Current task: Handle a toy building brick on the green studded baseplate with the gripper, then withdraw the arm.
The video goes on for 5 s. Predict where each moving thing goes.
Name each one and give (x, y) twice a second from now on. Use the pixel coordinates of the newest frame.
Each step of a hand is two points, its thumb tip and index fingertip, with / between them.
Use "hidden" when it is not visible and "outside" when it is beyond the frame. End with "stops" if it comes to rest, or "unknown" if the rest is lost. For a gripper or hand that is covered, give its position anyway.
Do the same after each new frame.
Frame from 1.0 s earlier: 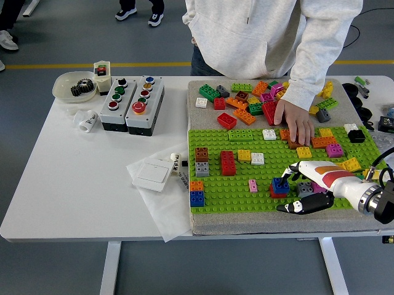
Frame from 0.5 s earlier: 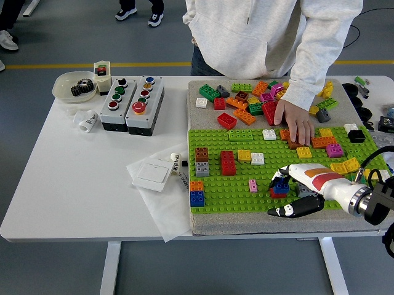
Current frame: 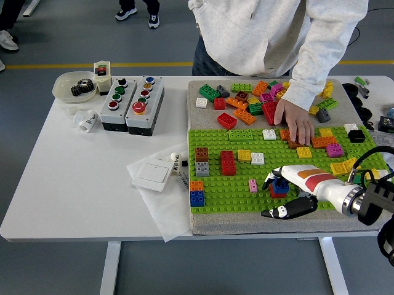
five-fingered robot hand: (262, 213)/(263, 189) (259, 215)/(261, 191) (260, 213)/(262, 189) (260, 213)/(262, 190) (260, 213)/(262, 190) (262, 198)/(265, 174) (293, 128)/(297, 111) (360, 70)/(357, 53) (393, 94)/(380, 65) (393, 108)/(376, 80) (393, 116)/(377, 87)
human hand: (276, 123)/(293, 141) (276, 117)/(293, 141) (220, 45)/(226, 50) (137, 51)/(144, 58) (52, 63)/(59, 69) outside outside outside outside outside outside

